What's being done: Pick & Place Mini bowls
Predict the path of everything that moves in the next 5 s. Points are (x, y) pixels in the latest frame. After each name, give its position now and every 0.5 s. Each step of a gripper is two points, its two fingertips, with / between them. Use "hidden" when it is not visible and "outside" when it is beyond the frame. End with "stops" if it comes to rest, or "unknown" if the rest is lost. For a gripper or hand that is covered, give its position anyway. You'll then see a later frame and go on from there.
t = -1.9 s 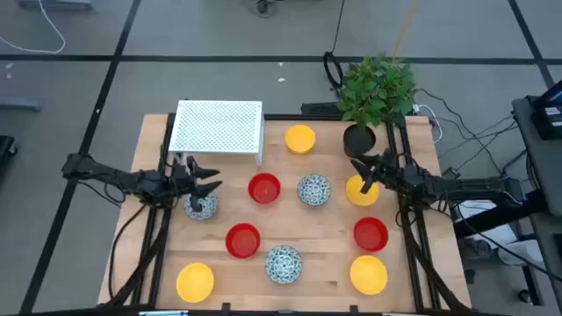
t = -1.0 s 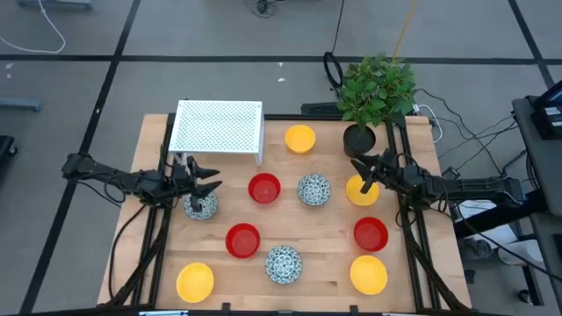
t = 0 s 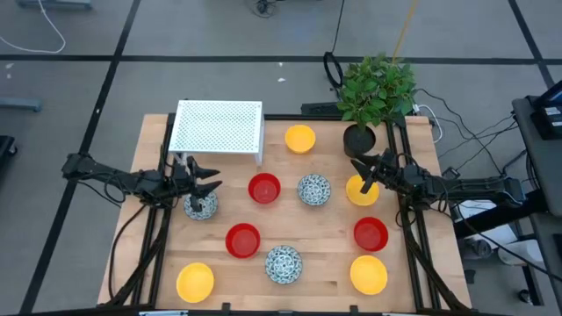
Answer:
robot's left gripper: (221, 173)/(222, 183) (221, 173)/(222, 183) (221, 173)/(222, 182) (221, 172)/(222, 182) (218, 167)/(218, 177) (209, 158)/(209, 167) (227, 176)/(229, 185) (237, 208)/(241, 214) (214, 203)/(223, 207) (211, 209)/(220, 213) (219, 211)/(220, 211)

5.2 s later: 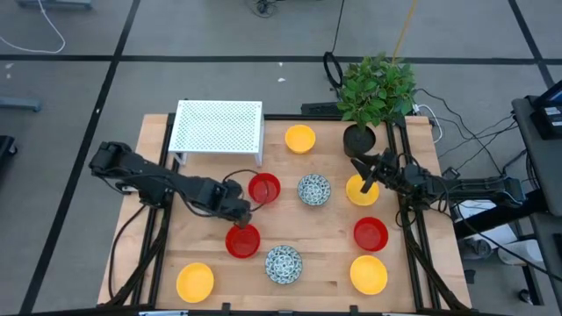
robot's left gripper: (233, 209)/(233, 209) (256, 161)/(257, 162) (219, 117)/(220, 119) (200, 118)/(201, 119) (201, 116)/(203, 117) (198, 111)/(205, 117) (225, 113)/(233, 119) (263, 161)/(266, 171) (269, 220)/(270, 230) (268, 246)/(268, 256) (276, 242)/(278, 251)
robot's right gripper: (352, 161)/(355, 157) (353, 159)/(355, 155) (353, 158)/(355, 155) (355, 156)/(357, 153) (355, 156)/(357, 153) (355, 156)/(356, 153) (353, 158)/(355, 155) (348, 167)/(350, 163) (341, 181)/(343, 176) (342, 185)/(344, 179) (341, 195)/(342, 189)

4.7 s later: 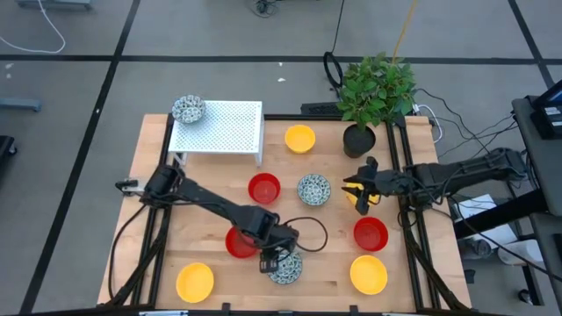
blue patterned bowl: (284, 264) (282, 264) (286, 241) (264, 173) (225, 115) (205, 103) (198, 98) (196, 94) (196, 91) (206, 94) (201, 97)
robot's left gripper: (273, 245)/(274, 255) (276, 246)/(277, 250) (285, 233)/(285, 234) (259, 152)/(259, 152) (208, 102)/(209, 102) (190, 98)/(191, 98) (183, 93)/(184, 93) (180, 92)/(180, 92) (178, 87)/(179, 87) (192, 92)/(193, 92) (182, 99)/(183, 99)
robot's right gripper: (341, 188)/(343, 182) (342, 197)/(343, 191) (343, 201)/(344, 195) (342, 197)/(343, 190) (341, 181)/(344, 175) (342, 168)/(345, 162) (337, 170)/(341, 165) (334, 173)/(337, 167) stops

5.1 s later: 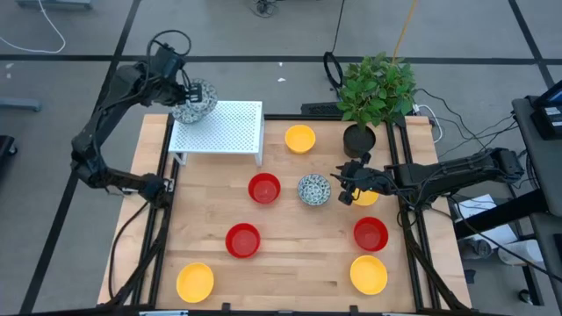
blue patterned bowl: (199, 97) (192, 99) (187, 100) (183, 97) (184, 98) (187, 103) (189, 105) stops
robot's left gripper: (182, 97)/(182, 97) (168, 104)/(169, 104) (175, 109)/(177, 108) (173, 107)/(174, 106) (181, 115)/(181, 114) (180, 114)/(181, 112) (177, 115)/(179, 111) (183, 112)/(191, 105) (254, 168)/(258, 171) (252, 246)/(254, 255) (250, 253)/(251, 263)

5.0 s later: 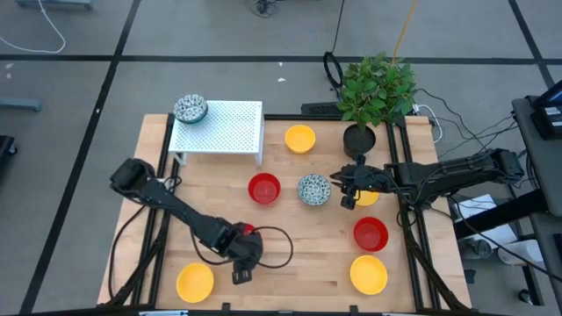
red bowl: (242, 241) (241, 237) (246, 230) (241, 160) (232, 152) (224, 143) (216, 135) stops
robot's left gripper: (250, 253)/(251, 263) (243, 250)/(244, 254) (253, 243)/(253, 244) (249, 173)/(249, 173) (228, 145)/(228, 145) (226, 142)/(226, 142) (228, 145)/(229, 145) (228, 143)/(230, 145) (227, 136)/(234, 141) (265, 127)/(271, 133) (277, 150)/(281, 157)

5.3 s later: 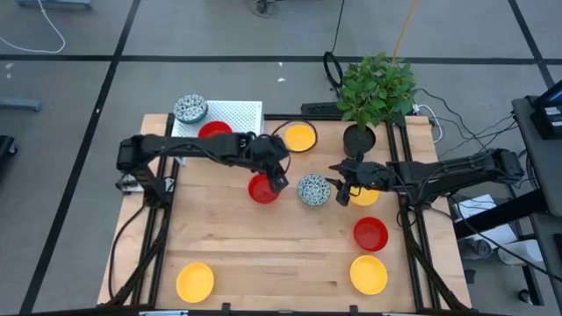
red bowl: (264, 188) (264, 188) hidden hidden hidden hidden (214, 124) (215, 128) (216, 131) stops
robot's left gripper: (281, 164)/(285, 171) (268, 189)/(271, 196) (265, 198)/(268, 205) (267, 200)/(267, 200) (266, 165)/(266, 166) (229, 136)/(229, 136) (222, 136)/(222, 136) (224, 139)/(225, 140) (225, 140)/(226, 141) (221, 139)/(228, 146) (248, 176)/(253, 181)

